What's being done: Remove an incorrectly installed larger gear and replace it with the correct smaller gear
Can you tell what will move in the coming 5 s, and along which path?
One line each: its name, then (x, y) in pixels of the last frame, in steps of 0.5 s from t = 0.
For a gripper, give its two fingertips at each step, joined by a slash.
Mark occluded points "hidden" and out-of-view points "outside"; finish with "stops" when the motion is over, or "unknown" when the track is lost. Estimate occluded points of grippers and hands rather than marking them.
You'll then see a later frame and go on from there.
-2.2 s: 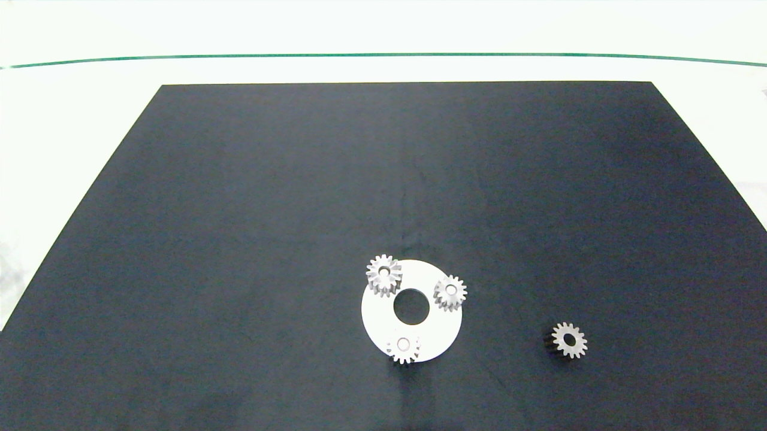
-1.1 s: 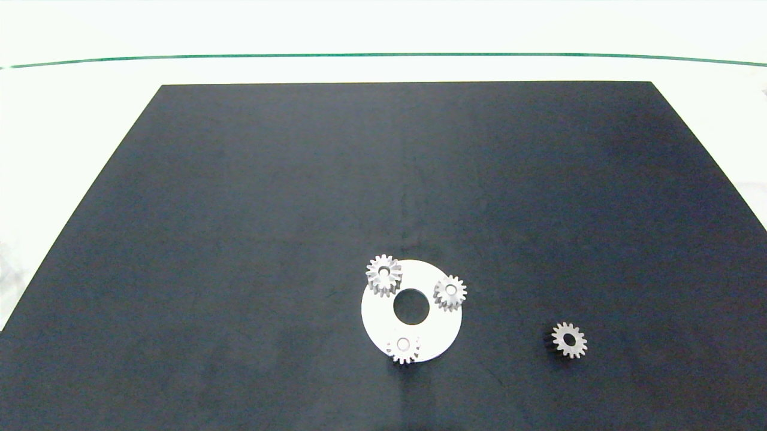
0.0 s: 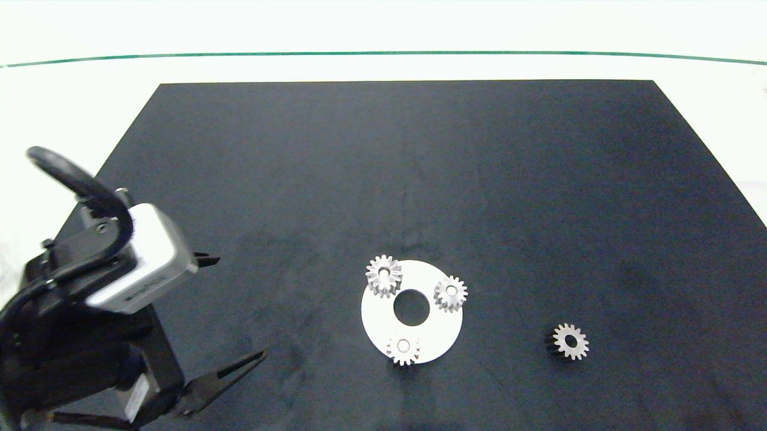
robot's left gripper: (202, 263)/(252, 348) (273, 237)/(320, 308) (306, 244)/(355, 304) (336, 245)/(383, 303) (359, 244)/(406, 298) (362, 247)/(406, 301) (363, 251)/(406, 304) (365, 252)/(404, 299) (366, 253)/(399, 292) (369, 258)/(395, 289) (370, 262)/(390, 284)

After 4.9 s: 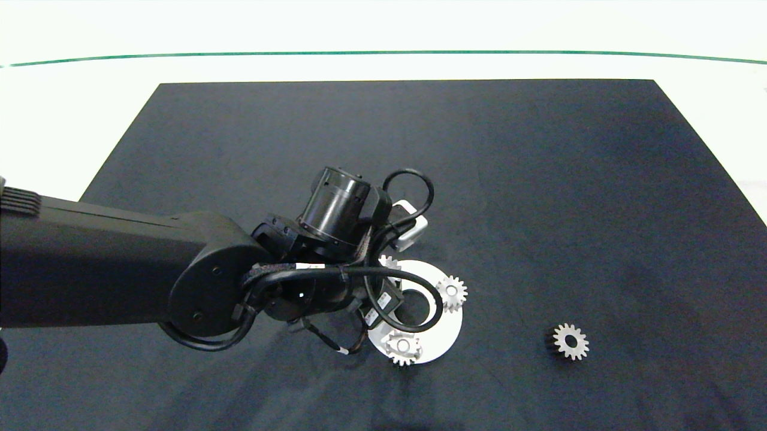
larger silver gear: (383, 275) (383, 274) (381, 273) (374, 270) (339, 257) (291, 243) (249, 242) (241, 249) (237, 254) stops
robot's left gripper: (370, 261)/(391, 286) (372, 264)/(386, 281) (370, 269)/(382, 283) (366, 263)/(379, 278) (339, 255)/(352, 270) (277, 238)/(291, 251) (235, 240)/(250, 250) (209, 238)/(257, 268) (204, 230)/(256, 262) (171, 208)/(233, 247) (75, 165)/(162, 209)
robot's right gripper: outside outside outside outside outside outside outside outside outside outside (694, 403)/(758, 361)

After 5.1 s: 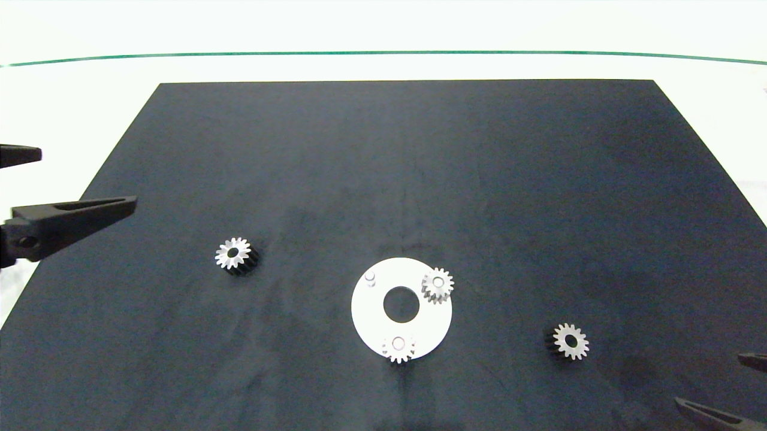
smaller silver gear: (568, 341) (568, 341) (568, 341) (568, 341) (568, 341) (568, 341) (568, 341) (569, 340) (570, 339) (569, 330) (564, 298)
robot's left gripper: (33, 153)/(130, 198) outside/(45, 200) outside/(39, 202) outside/(43, 210) outside/(47, 217) outside/(49, 221) outside/(54, 226) outside/(58, 230) outside/(58, 230) outside/(64, 237) outside/(66, 252)
robot's right gripper: (683, 398)/(747, 356) (620, 340)/(682, 306) (572, 356)/(623, 315) (550, 356)/(597, 311) (540, 352)/(581, 312) (544, 349)/(578, 316) (549, 347)/(575, 321) (551, 344)/(570, 325) (555, 341)/(566, 329) (561, 339)/(570, 330) (581, 309)/(590, 299)

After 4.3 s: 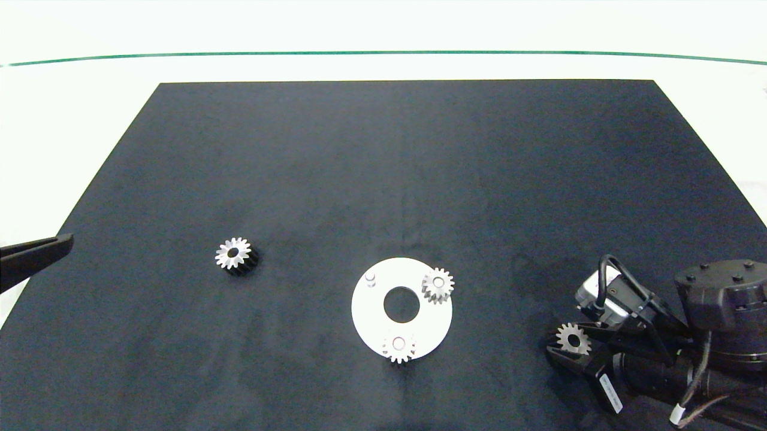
smaller silver gear: (570, 340) (566, 309) (561, 277) (485, 264) (427, 271) (399, 275) (382, 271) (376, 272) (372, 274) stops
robot's left gripper: outside/(62, 235) outside/(67, 246) outside/(46, 257) outside/(10, 259) outside/(4, 271) outside/(3, 285) outside outside/(1, 293) outside/(3, 301) stops
robot's right gripper: (557, 341)/(566, 332) (578, 327)/(587, 317) (550, 275)/(559, 265) (465, 266)/(474, 255) (412, 277)/(422, 265) (389, 278)/(398, 267) (373, 271)/(382, 261) (365, 275)/(374, 265) (360, 275)/(369, 265) (341, 301)/(387, 248) (349, 291)/(398, 238)

